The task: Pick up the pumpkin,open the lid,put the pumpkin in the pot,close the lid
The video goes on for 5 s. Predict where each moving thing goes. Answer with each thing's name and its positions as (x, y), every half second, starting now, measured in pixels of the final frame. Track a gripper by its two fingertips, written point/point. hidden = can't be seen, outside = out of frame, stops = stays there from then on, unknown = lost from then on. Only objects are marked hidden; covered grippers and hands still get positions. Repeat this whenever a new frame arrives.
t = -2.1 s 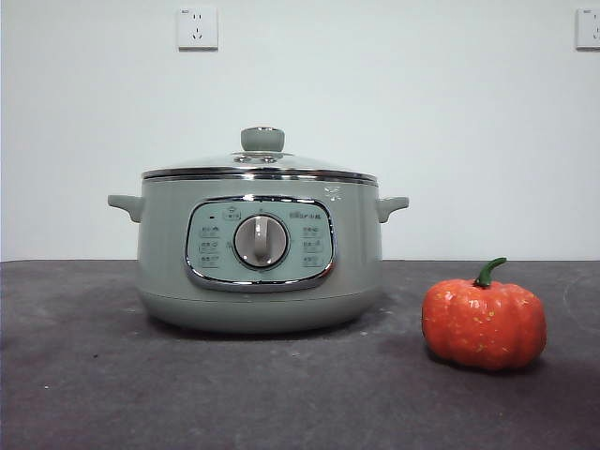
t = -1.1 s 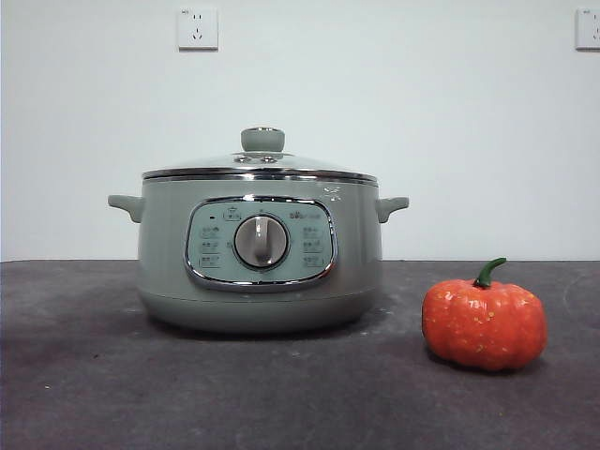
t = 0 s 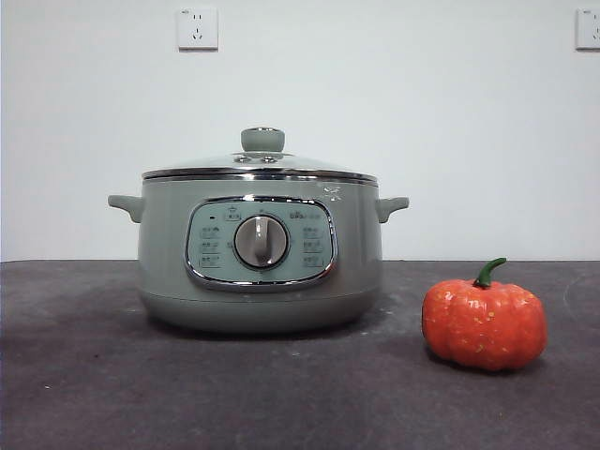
orange pumpkin: (484, 322) (484, 322) (484, 322) (484, 322) (487, 281) (503, 175) (531, 58) (536, 35) (519, 36) (495, 38) (349, 82)
glass pot lid with green knob: (260, 160) (260, 160) (260, 160) (260, 160) (260, 160) (260, 160) (260, 160) (260, 160) (245, 121) (225, 67) hidden
left gripper: outside outside outside outside outside outside (227, 125)/(284, 101) (230, 148)/(288, 135) (222, 108)/(273, 99) (208, 44)/(250, 33) outside
right gripper: outside outside (491, 132)/(572, 175) (439, 276)/(527, 277) (438, 279)/(530, 270) (457, 165)/(548, 161) (490, 35)/(582, 43) (497, 8)/(589, 19) (478, 11)/(570, 26) (452, 14)/(544, 36) (317, 66)/(383, 90)

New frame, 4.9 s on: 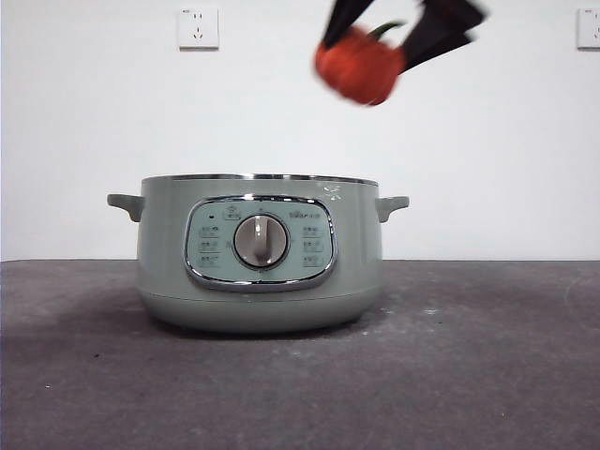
orange pumpkin: (360, 64) (274, 213) hidden hidden hidden hidden hidden hidden hidden hidden hidden
glass pot lid with green knob: hidden hidden hidden (172, 0) (224, 83) (249, 139) (254, 152) (255, 156) stops
left gripper: outside outside outside outside (230, 103)/(266, 96) (235, 120)/(272, 114) (240, 136)/(278, 131) (243, 144)/(280, 140) (246, 147)/(284, 143) (246, 147)/(284, 143) (237, 132)/(293, 120)
right gripper: (326, 47)/(395, 72) (249, 205)/(304, 216) (234, 226)/(310, 234) outside outside outside outside outside outside outside outside

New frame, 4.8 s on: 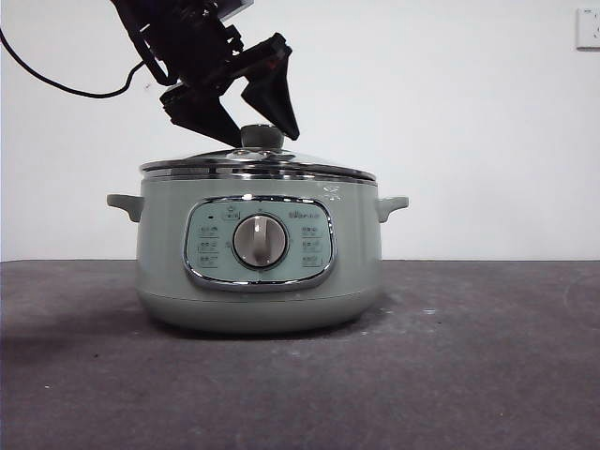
left gripper: (242, 147)/(296, 139) (230, 105)/(287, 87) outside outside outside outside outside outside outside outside outside

